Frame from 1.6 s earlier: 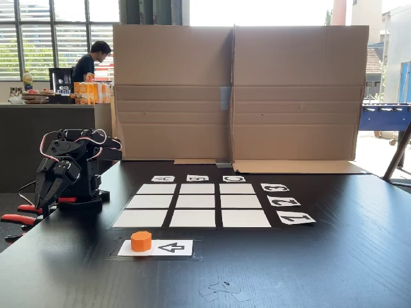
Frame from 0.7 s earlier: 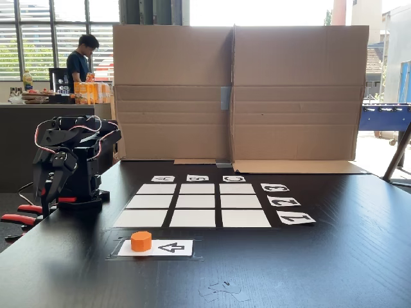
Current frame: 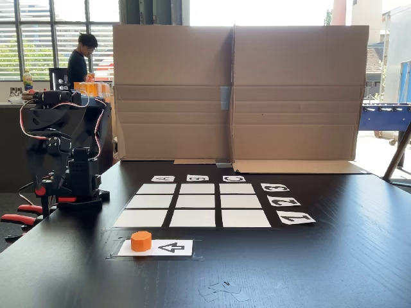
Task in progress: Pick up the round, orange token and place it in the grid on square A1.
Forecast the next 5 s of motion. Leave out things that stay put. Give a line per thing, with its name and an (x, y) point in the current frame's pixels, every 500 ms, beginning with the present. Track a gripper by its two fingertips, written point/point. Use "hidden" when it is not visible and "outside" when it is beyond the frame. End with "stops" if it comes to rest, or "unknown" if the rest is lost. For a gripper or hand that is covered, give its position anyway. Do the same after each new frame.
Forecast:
round orange token: (141, 241) (141, 241) (141, 241) (141, 241) (141, 241) (141, 241) (141, 241) (141, 241) (141, 235) (141, 228) (138, 213)
black robot gripper: (38, 188)/(53, 194) (58, 200)/(78, 202) (79, 211)/(103, 210) (99, 223)/(128, 218) (117, 235)/(150, 227) (125, 242)/(159, 232) (127, 245)/(161, 236) (128, 248)/(162, 240) (129, 243)/(159, 236) (129, 235)/(156, 230) (127, 221)/(152, 217)

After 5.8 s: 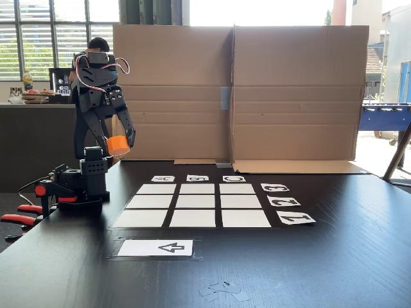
round orange token: (118, 146) (110, 152) (114, 175) (127, 193) (135, 204) (136, 211) stops
black robot gripper: (107, 153)/(131, 147) (100, 158)/(122, 154) (104, 181)/(125, 177) (119, 199)/(137, 195) (127, 211)/(144, 206) (129, 218)/(146, 213) (129, 220)/(148, 214) (126, 218)/(152, 210) (109, 207)/(142, 198) (88, 176)/(120, 171) (59, 151)/(86, 151)

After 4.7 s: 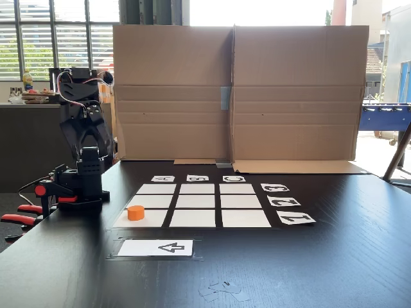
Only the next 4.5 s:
black robot gripper: (78, 158)/(109, 156) (47, 146)/(71, 147) (44, 168)/(61, 170) (41, 187)/(52, 189) (38, 199)/(46, 200) (37, 209)/(40, 209) stops

